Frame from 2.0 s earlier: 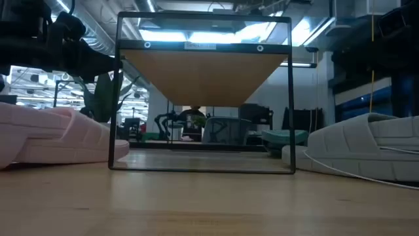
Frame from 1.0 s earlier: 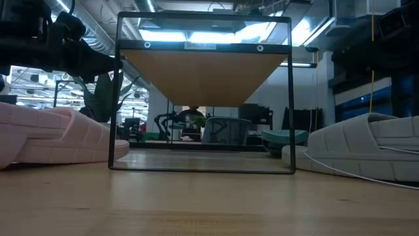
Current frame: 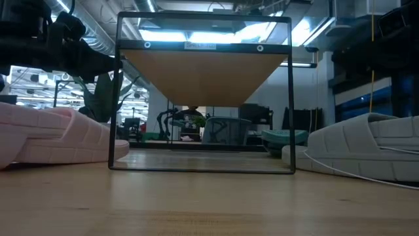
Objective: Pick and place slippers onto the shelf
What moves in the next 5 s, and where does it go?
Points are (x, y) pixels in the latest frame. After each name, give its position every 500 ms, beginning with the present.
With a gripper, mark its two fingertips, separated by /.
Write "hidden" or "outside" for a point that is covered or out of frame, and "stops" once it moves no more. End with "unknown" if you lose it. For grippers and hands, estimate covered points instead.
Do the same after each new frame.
robot's right gripper: (350, 52)/(333, 60) (350, 52)/(333, 60) (350, 52)/(333, 60) (350, 53)/(333, 59) (350, 50)/(333, 61) (349, 50)/(333, 60) (342, 40)/(329, 51) (342, 42)/(329, 52) (337, 71)/(329, 77) (325, 56)/(321, 61) (322, 44)/(311, 58)

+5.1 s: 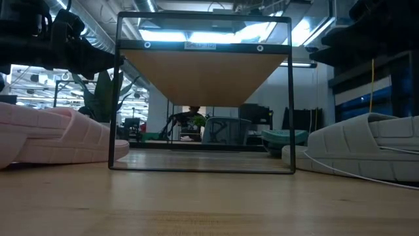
robot's right gripper: (321, 42)/(310, 57) (312, 20)/(306, 34) (294, 42)/(296, 49) (293, 68)/(300, 65) (293, 93)/(300, 86) (288, 103)/(298, 98) (292, 116)/(299, 110) (293, 124)/(300, 117) (288, 126)/(294, 118) (293, 137)/(299, 127) (291, 133)/(297, 123)

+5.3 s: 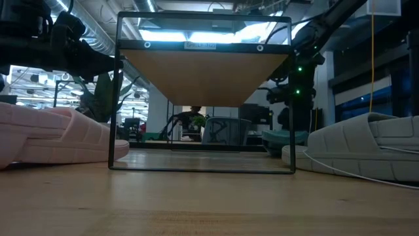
green slipper: (286, 143) (286, 143) (286, 143) (286, 144) (288, 144) (291, 122) (283, 90) (276, 69) (269, 50) (259, 38) (248, 30)
robot's right gripper: (297, 139)/(303, 128) (296, 141)/(302, 129) (296, 142)/(301, 133) (298, 139)/(298, 138) (301, 138)/(301, 137) (299, 117)/(299, 117) (293, 90)/(293, 90) (284, 73)/(285, 72) (278, 60)/(278, 60) (271, 52)/(271, 52) (253, 44)/(254, 44)

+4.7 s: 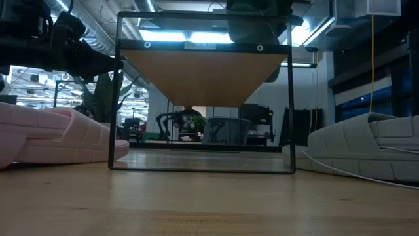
green slipper: (255, 34) (244, 29) (235, 30) (226, 36) (219, 47) (217, 58) hidden hidden hidden (203, 43) (196, 46)
robot's right gripper: (264, 49)/(265, 49) (251, 43)/(252, 44) (241, 47)/(242, 47) (242, 53)/(243, 53) (239, 62)/(239, 62) (237, 73)/(237, 73) (235, 74)/(236, 74) (232, 75)/(233, 75) (228, 61)/(229, 62) (234, 61)/(235, 61) (232, 70)/(234, 70)

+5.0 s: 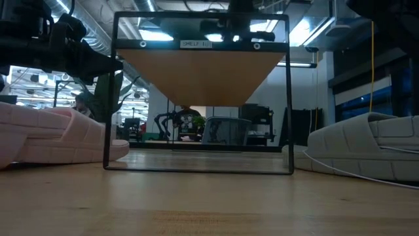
robot's left gripper: (123, 66)/(122, 66) (123, 66)/(122, 65) (123, 66)/(122, 66) (122, 65)/(122, 65) (121, 63)/(120, 62) (121, 63)/(120, 62) (114, 40)/(113, 39) (113, 18)/(111, 17) (115, 22)/(113, 20) (114, 20)/(113, 18) (147, 21)/(146, 20)
robot's right gripper: (232, 70)/(234, 70) (223, 75)/(225, 76) (215, 74)/(222, 75) (209, 73)/(223, 76) (201, 69)/(219, 74) (199, 53)/(216, 59) (181, 27)/(196, 34) outside outside outside outside

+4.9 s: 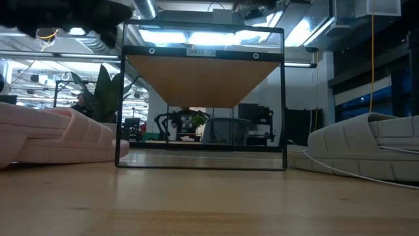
robot's left gripper: (135, 13)/(134, 12) (182, 26)/(181, 25) (200, 57)/(201, 56) (189, 71)/(189, 71) (177, 76)/(177, 76) (176, 77)/(176, 78) (173, 79)/(174, 80) (176, 79)/(177, 79) (185, 29)/(185, 29) (153, 16)/(154, 15) (138, 7)/(138, 5)
robot's right gripper: outside (266, 3)/(266, 15) (283, 12)/(280, 24) (284, 13)/(280, 24) (284, 16)/(280, 26) (284, 19)/(280, 29) (284, 20)/(280, 30) (284, 20)/(280, 30) (284, 20)/(280, 30) (308, 13)/(299, 26) outside

